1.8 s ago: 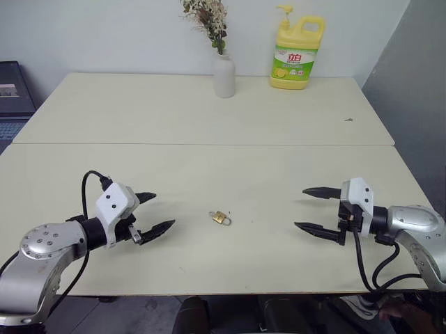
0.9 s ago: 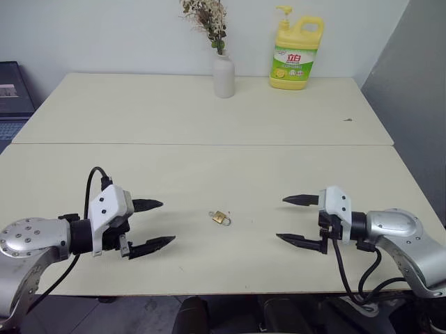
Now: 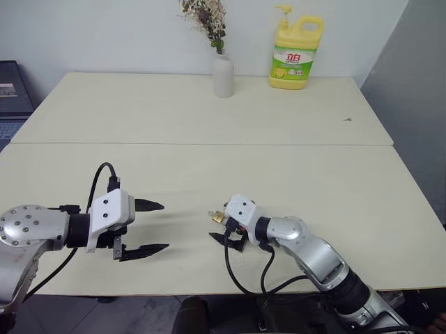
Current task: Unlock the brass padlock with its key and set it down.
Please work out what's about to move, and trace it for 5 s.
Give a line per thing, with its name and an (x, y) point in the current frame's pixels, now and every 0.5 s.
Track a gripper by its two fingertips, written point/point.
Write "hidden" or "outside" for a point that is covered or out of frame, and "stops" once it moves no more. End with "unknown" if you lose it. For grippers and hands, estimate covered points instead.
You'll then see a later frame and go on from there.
brass padlock: (221, 219) (220, 218) (228, 214) (247, 206) (262, 178) (254, 170) (247, 175) stops
small silver key: (211, 214) (210, 214) (218, 211) (238, 204) (250, 176) (241, 170) (234, 176) stops
left gripper: (165, 207)/(169, 245) (167, 208)/(171, 246) (168, 206)/(173, 243) (173, 202)/(180, 237) (187, 186)/(196, 218) (204, 168)/(214, 198) (225, 161)/(235, 187) (232, 168)/(238, 181) (238, 173)/(240, 177) (232, 169)/(235, 178) (232, 170)/(235, 181)
right gripper: (223, 205)/(208, 233) (222, 206)/(207, 231) (226, 206)/(217, 221) (244, 199)/(240, 208) (254, 170)/(254, 182) (246, 162)/(246, 173) (239, 168)/(239, 179) stops

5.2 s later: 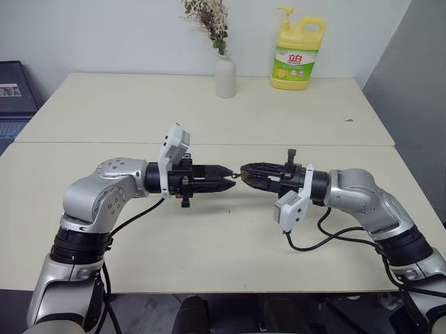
left gripper: (233, 172)/(236, 183) (238, 170)/(241, 181) (240, 171)/(241, 178) (241, 171)/(242, 174) (240, 172)/(240, 175) (237, 170)/(238, 176) (229, 163)/(235, 179) (239, 165)/(246, 181) (245, 165)/(250, 180) (250, 171)/(252, 176) (243, 168)/(246, 173)
right gripper: (240, 168)/(241, 180) (240, 168)/(242, 180) (241, 166)/(243, 179) (242, 164)/(243, 177) (241, 166)/(242, 180) (240, 167)/(241, 181) (240, 166)/(241, 180) (240, 166)/(242, 180) (240, 166)/(243, 181) (244, 167)/(246, 184) (259, 170)/(260, 195)

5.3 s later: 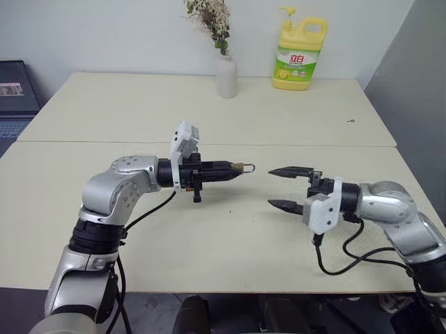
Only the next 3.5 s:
brass padlock: (242, 168) (243, 168) (244, 173) (245, 181) (245, 183) (239, 192) (232, 199) (227, 200)
left gripper: (240, 166)/(242, 171) (240, 166)/(243, 172) (241, 170)/(244, 177) (242, 176)/(245, 183) (242, 178)/(245, 185) (237, 187)/(240, 193) (232, 195)/(234, 200) (226, 193)/(232, 205)
right gripper: (268, 172)/(268, 201) (253, 172)/(252, 180) (250, 172)/(250, 174) (251, 179)/(251, 181) (259, 189)/(259, 191) (269, 205)/(269, 207) stops

